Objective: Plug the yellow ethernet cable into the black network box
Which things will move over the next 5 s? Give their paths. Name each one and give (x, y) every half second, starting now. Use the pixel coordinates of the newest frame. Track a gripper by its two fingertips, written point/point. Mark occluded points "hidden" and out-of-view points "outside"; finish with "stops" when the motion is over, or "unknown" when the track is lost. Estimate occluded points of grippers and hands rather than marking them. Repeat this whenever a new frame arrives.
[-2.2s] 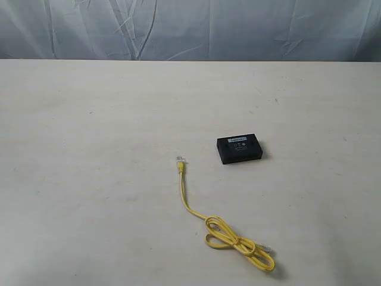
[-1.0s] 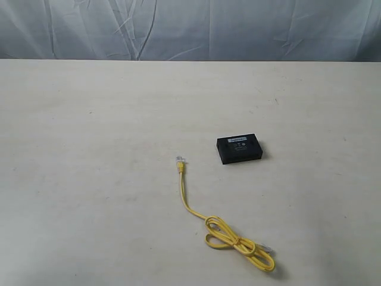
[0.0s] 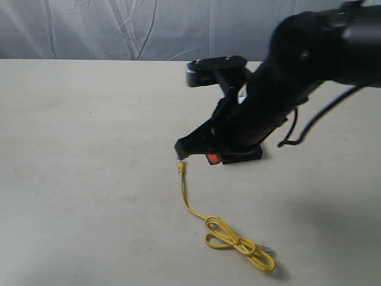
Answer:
yellow ethernet cable: (230, 232) (230, 232) (230, 232) (231, 231) (247, 222) (294, 202) (318, 205) (321, 192) (292, 170) (275, 170) (273, 168)
black network box: (239, 149) (239, 149) (239, 149) (239, 149) (239, 149) (239, 149) (239, 149) (239, 149) (226, 153) (206, 158) (204, 159)
robot's left gripper: outside outside outside outside outside outside outside outside outside outside (54, 101)/(55, 102)
robot's right gripper: (208, 160)/(208, 160) (178, 183)/(185, 180) (175, 178)/(188, 174) (174, 184)/(187, 180) (184, 181)/(186, 181) (251, 160)/(253, 160) (270, 184)/(271, 183) (259, 137)/(260, 136) (244, 138)/(245, 138) (219, 141)/(221, 140) (247, 131)/(248, 131)

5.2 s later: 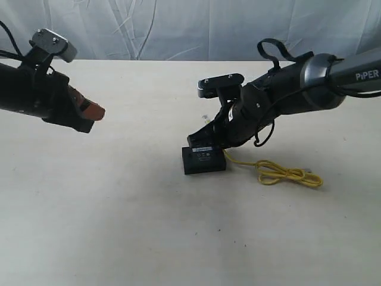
yellow ethernet cable: (272, 167) (254, 161) (274, 206) (282, 220) (282, 221) (279, 218) (277, 214) (275, 213) (275, 213) (281, 217) (287, 220)
black network box: (204, 159) (180, 171) (180, 171) (180, 171) (180, 171) (179, 171) (179, 172) (179, 173) (179, 173) (181, 172) (182, 171)
robot's left gripper: (105, 114)/(105, 114) (118, 127)/(118, 127) (154, 116)/(154, 116) (173, 140)/(173, 141) (167, 156)/(167, 156) (162, 165)/(163, 165) (165, 158)/(165, 158) (170, 167)/(170, 167) (169, 168)/(169, 168) stops
robot's right gripper: (217, 144)/(219, 144) (197, 137)/(199, 136) (209, 198)/(210, 196) (215, 218)/(217, 217) (211, 216)/(213, 214) (211, 213)/(212, 212) (205, 210)/(206, 209) (203, 210)/(204, 209) (204, 210)/(205, 209) (208, 213)/(210, 213) (218, 214)/(220, 212)

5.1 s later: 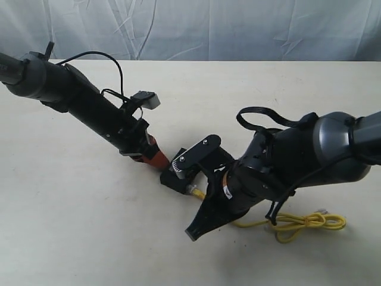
yellow ethernet cable: (289, 221) (291, 217) (288, 214) (284, 212) (288, 213) (288, 213) (285, 212) (281, 212) (274, 211) stops
robot's left gripper: (168, 170)/(168, 170) (168, 170)/(168, 170) (168, 170)/(168, 170) (168, 170)/(168, 170) (168, 170)/(168, 170) (168, 170)/(168, 170) (168, 170)/(168, 170) (167, 171)/(167, 171) (166, 168)/(166, 168) (103, 107)/(103, 107) outside
robot's right gripper: (215, 210)/(216, 209) (216, 202)/(217, 201) (215, 205)/(216, 204) (212, 206)/(213, 205) (215, 208)/(216, 206) (219, 207)/(220, 205) (212, 205)/(213, 204) (209, 203)/(210, 202) (197, 203)/(202, 198) (231, 168)/(232, 168) (353, 122)/(353, 122)

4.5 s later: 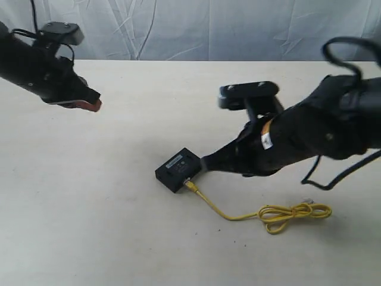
robot's left gripper: (103, 107)/(103, 107) outside outside outside outside outside outside outside outside outside outside
robot's right gripper: (231, 168)/(232, 168) (353, 122)/(353, 122) outside outside outside outside outside stops

